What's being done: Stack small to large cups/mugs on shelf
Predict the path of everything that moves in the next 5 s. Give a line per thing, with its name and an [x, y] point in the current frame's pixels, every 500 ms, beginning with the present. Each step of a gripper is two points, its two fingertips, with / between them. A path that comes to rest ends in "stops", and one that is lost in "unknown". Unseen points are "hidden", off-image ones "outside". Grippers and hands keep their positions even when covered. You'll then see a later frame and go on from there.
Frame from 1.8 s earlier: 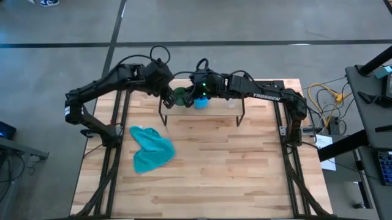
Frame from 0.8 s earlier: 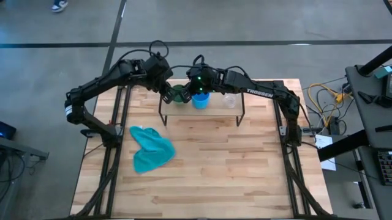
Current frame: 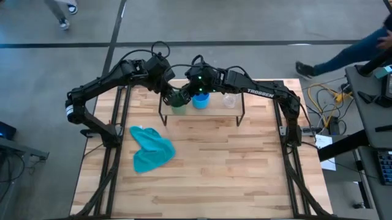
robot's left gripper: [173, 90]/[173, 91] [174, 88]/[174, 89] [176, 82]/[176, 83] [168, 99]/[169, 100] [179, 118]/[180, 119] [181, 120]/[181, 121] [183, 118]/[183, 119] [182, 127]/[182, 128] [184, 126]/[184, 126] [185, 121]/[185, 121] [184, 115]/[184, 115]
robot's right gripper: [180, 90]/[182, 88] [180, 88]/[183, 86] [181, 82]/[183, 80] [189, 106]/[190, 103] [188, 121]/[189, 119] [187, 123]/[188, 120] [187, 123]/[188, 120] stops

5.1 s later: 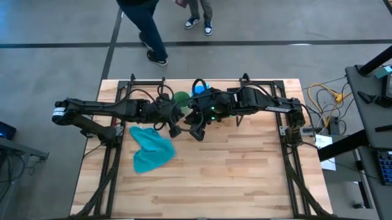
robot's left gripper: [184, 115]/[184, 115] [183, 111]/[183, 111] [181, 106]/[181, 106] [183, 108]/[183, 108] [171, 96]/[171, 96] [144, 92]/[144, 92] [126, 93]/[126, 93] [114, 92]/[114, 92] [123, 102]/[123, 102] [129, 106]/[129, 106] [128, 104]/[128, 104]
robot's right gripper: [184, 122]/[186, 119] [185, 122]/[186, 119] [185, 122]/[186, 119] [185, 122]/[186, 119] [186, 122]/[187, 119] [194, 115]/[194, 112] [215, 100]/[216, 97] [230, 104]/[230, 101] [231, 117]/[231, 114] [242, 119]/[242, 116] [247, 122]/[247, 120]

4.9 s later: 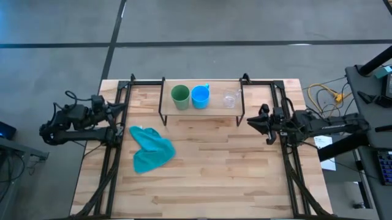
robot's left gripper: [129, 105]/[129, 105] [130, 105]/[130, 105] [141, 110]/[141, 110] [149, 117]/[149, 117] [153, 125]/[153, 125] [153, 127]/[153, 127] [153, 126]/[153, 126] [154, 127]/[154, 127] [156, 129]/[156, 129] stops
robot's right gripper: [246, 122]/[246, 120] [249, 124]/[249, 122] [250, 126]/[250, 123] [249, 127]/[248, 125] [247, 129]/[246, 127] stops

